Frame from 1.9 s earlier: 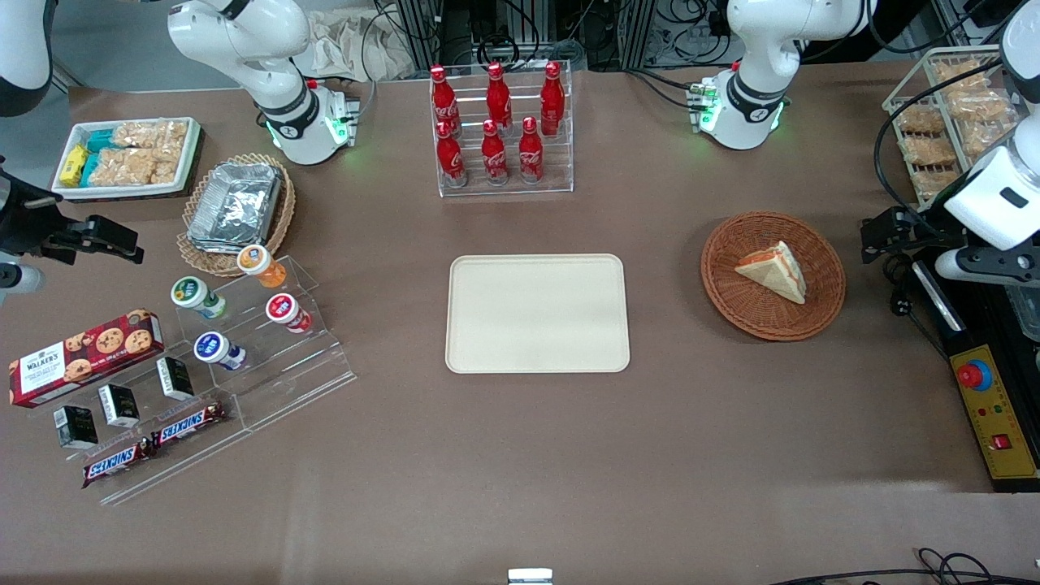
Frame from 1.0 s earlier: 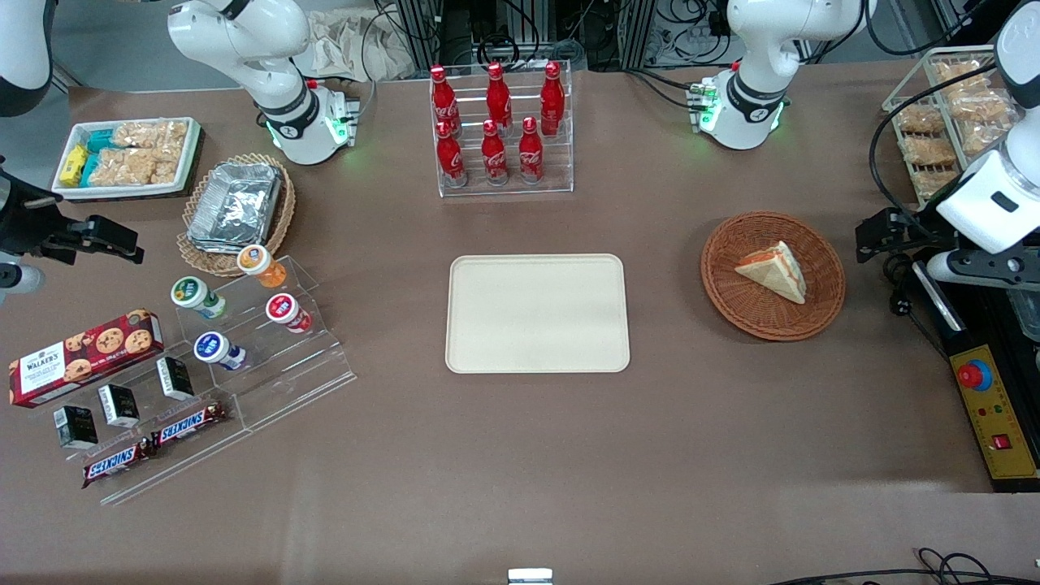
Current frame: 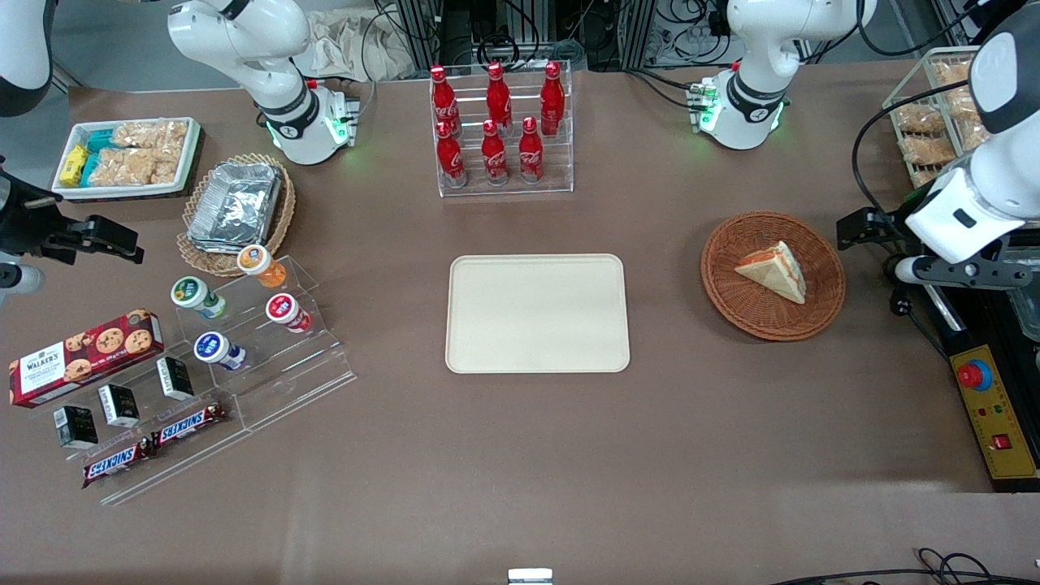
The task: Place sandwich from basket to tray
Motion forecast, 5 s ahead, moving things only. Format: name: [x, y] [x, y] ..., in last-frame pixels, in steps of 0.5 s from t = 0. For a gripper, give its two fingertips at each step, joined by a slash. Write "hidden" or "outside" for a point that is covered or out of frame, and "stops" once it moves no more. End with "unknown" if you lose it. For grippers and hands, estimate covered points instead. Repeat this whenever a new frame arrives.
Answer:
triangular sandwich: [775, 270] [775, 270] [775, 270] [775, 270] [775, 270] [775, 270] [777, 270] [781, 269] [786, 268] [794, 266] [803, 262]
gripper: [840, 245]/[901, 249] [809, 246]/[862, 240] [793, 249]/[839, 235] [779, 263]/[810, 237] [786, 270]/[804, 236] [774, 280]/[784, 245] [766, 281]/[776, 246] [765, 272]/[769, 258] [771, 270]/[774, 257] [795, 252]/[802, 240] [840, 235]/[850, 223]

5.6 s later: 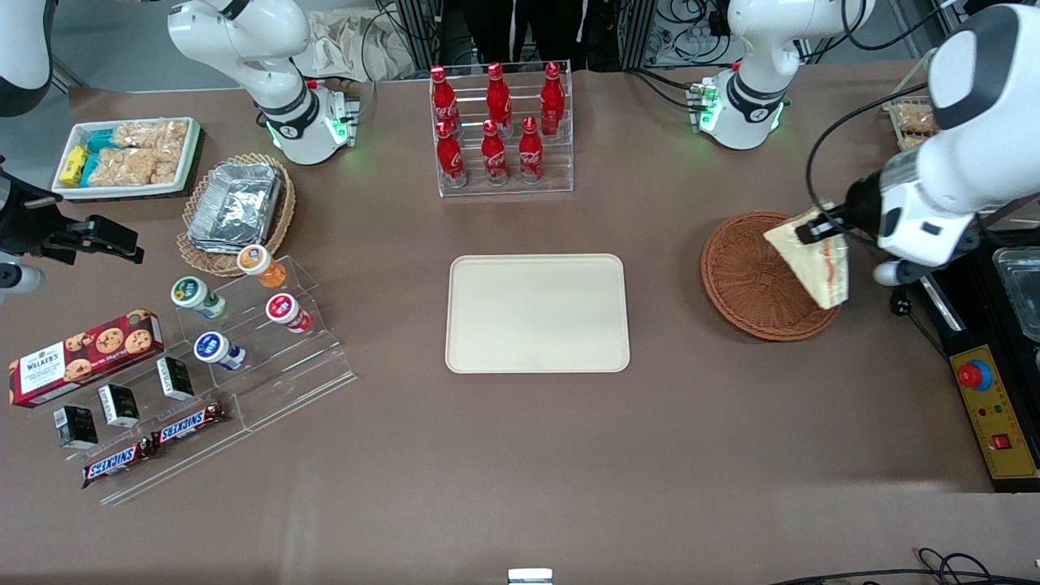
triangular sandwich: [814, 257] [744, 276] [676, 300] hidden hidden hidden hidden hidden [605, 315] stops
gripper: [796, 238]/[812, 230] [724, 249]/[742, 244] [661, 274]/[679, 270] [610, 295]/[626, 292] [600, 297]/[615, 295] [597, 296]/[612, 293] [594, 297]/[613, 294] [585, 303]/[628, 296] [621, 294]/[670, 283] [684, 296]/[737, 286] [775, 293]/[835, 291]

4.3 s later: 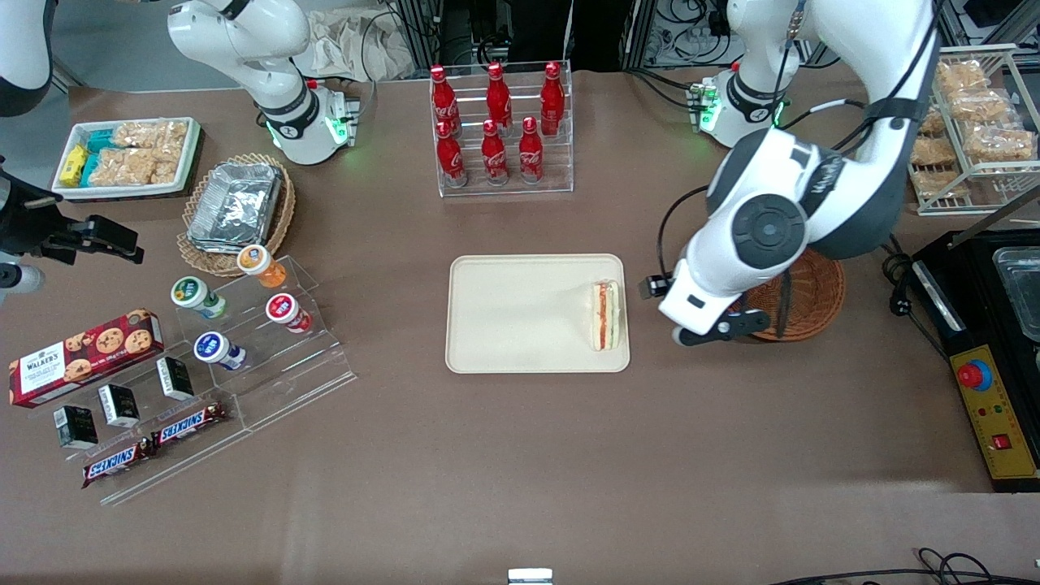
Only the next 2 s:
gripper: [654, 294]/[706, 282] [728, 294]/[784, 288] [839, 285]/[903, 284] [887, 268]/[954, 266] [902, 264]/[970, 264]

